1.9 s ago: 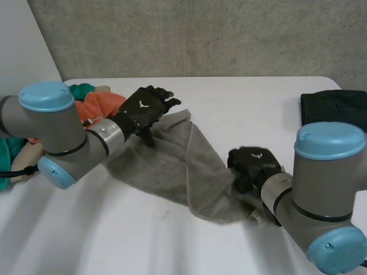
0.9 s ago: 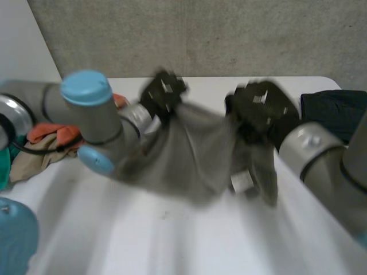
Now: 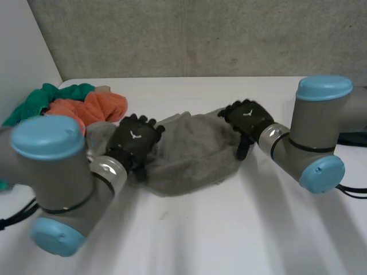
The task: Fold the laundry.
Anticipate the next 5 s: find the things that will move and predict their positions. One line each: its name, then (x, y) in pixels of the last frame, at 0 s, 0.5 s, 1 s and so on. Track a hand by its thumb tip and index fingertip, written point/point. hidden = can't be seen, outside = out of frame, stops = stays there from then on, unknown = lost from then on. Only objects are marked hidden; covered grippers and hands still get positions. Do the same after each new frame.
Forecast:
gray towel: (173, 150) (173, 150) (171, 147) (169, 143) (179, 149) (186, 148) (181, 155) (178, 155) (198, 158) (200, 144) (201, 134)
left robot hand: (141, 179)/(163, 129) (79, 171)/(107, 128) (78, 157)/(97, 125) (77, 144)/(87, 122) (70, 143)/(71, 127) (114, 120)/(119, 106) (106, 139)/(109, 124) (102, 141)/(104, 127) (92, 159)/(93, 146) (100, 159)/(103, 146) (104, 164)/(110, 148)
right robot hand: (240, 158)/(219, 115) (259, 215)/(231, 169) (254, 184)/(237, 151) (248, 153)/(242, 132) (288, 127)/(282, 120) (270, 136)/(251, 108) (268, 158)/(274, 116) (253, 159)/(260, 143) (300, 142)/(292, 128) (291, 148)/(282, 134) (287, 157)/(277, 142)

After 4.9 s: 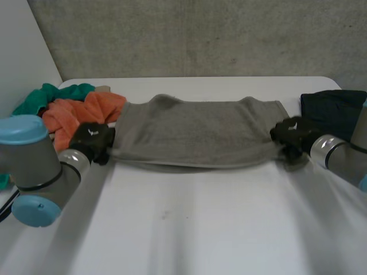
gray towel: (202, 133) (198, 139) (196, 142) (195, 143) (196, 145) (198, 146) (198, 146) (198, 146) (198, 146) (198, 157) (199, 99)
left robot hand: (107, 160)/(111, 146) (94, 181)/(105, 153) (88, 190)/(102, 157) (88, 195)/(103, 162) (93, 195)/(106, 167) (100, 189)/(110, 168) (100, 192)/(110, 172) (101, 187)/(111, 168) (97, 174)/(103, 160) (86, 174)/(92, 162) (62, 72)/(68, 63)
right robot hand: (283, 152)/(274, 139) (301, 175)/(289, 151) (300, 178)/(291, 154) (303, 160)/(297, 147) (306, 156)/(301, 149) (304, 162)/(299, 155) (304, 163)/(299, 156) (304, 164)/(298, 157) (304, 164)/(299, 158) (314, 170)/(307, 163) (343, 72)/(339, 61)

